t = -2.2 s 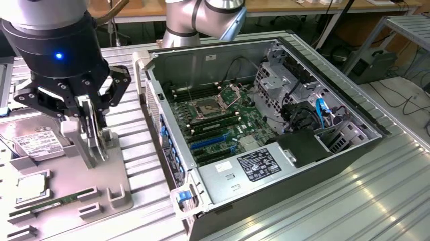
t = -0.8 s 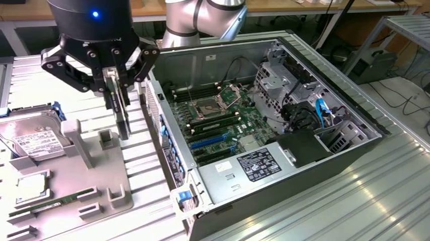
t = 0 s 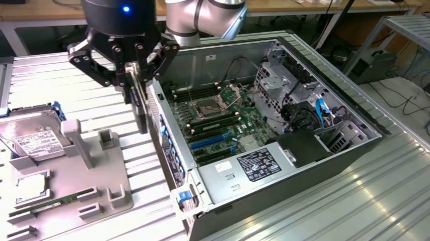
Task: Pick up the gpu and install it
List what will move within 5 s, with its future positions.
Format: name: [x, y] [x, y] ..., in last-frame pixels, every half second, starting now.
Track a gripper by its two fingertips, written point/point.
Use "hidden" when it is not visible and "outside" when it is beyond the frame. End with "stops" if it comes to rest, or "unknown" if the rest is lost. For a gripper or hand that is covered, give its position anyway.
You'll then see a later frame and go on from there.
graphics card: [136, 97] [153, 94] [164, 92] [175, 89] [185, 87] [192, 85] [199, 84] [206, 82] [214, 80] [223, 78] [233, 76]
gripper: [145, 96]/[132, 99] [156, 94]/[144, 96] [167, 92]/[155, 94] [177, 90]/[165, 92] [186, 88]/[176, 90] [192, 87]/[182, 89] [198, 86]/[188, 88] [207, 84]/[197, 86] [216, 82]/[207, 84] [226, 80]/[217, 82] [236, 78]/[227, 80]

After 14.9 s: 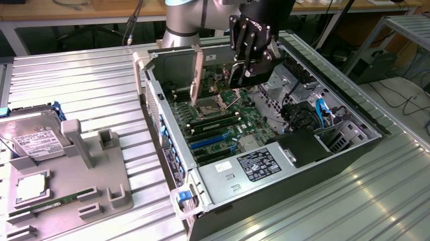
graphics card: [234, 74] [234, 77] [233, 79] [232, 82] [231, 85] [230, 88] [228, 90] [225, 93] [223, 97] [221, 99] [220, 102]
gripper: [238, 76]/[243, 82] [237, 79]/[242, 86] [238, 81]/[243, 87] [238, 83]/[243, 90] [236, 86]/[241, 92] [236, 88]/[240, 95] [235, 91]/[240, 97] [233, 93]/[237, 100] [231, 96]/[235, 103] [229, 101]/[233, 107] [228, 104]/[231, 110]

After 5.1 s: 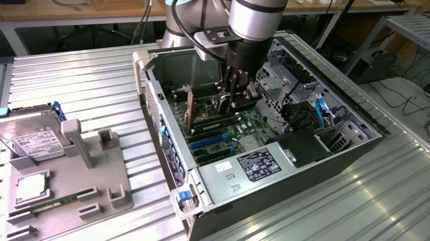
graphics card: [220, 103] [218, 105] [217, 107] [216, 110] [216, 112] [215, 114] [215, 118] [213, 121] [211, 124] stops
gripper: [227, 104]/[231, 110] [225, 105]/[229, 111] [223, 107]/[227, 113] [223, 110]/[227, 116] [223, 113]/[227, 119] [222, 116]/[226, 122] [222, 118]/[225, 124] [220, 121]/[223, 127] [218, 124]/[222, 130] [216, 125]/[220, 132] [215, 127]/[219, 133]

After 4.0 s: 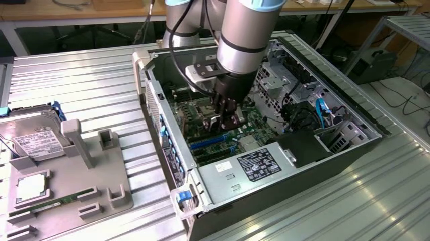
graphics card: [211, 124] [210, 125] [208, 126] [207, 127] [206, 128] [206, 129] [206, 130] stops
gripper: [218, 124]/[222, 130] [216, 125]/[220, 132] [215, 127]/[219, 133] [214, 128]/[217, 134] [213, 127]/[217, 133] [213, 128]/[217, 134] [214, 129]/[217, 135] stops

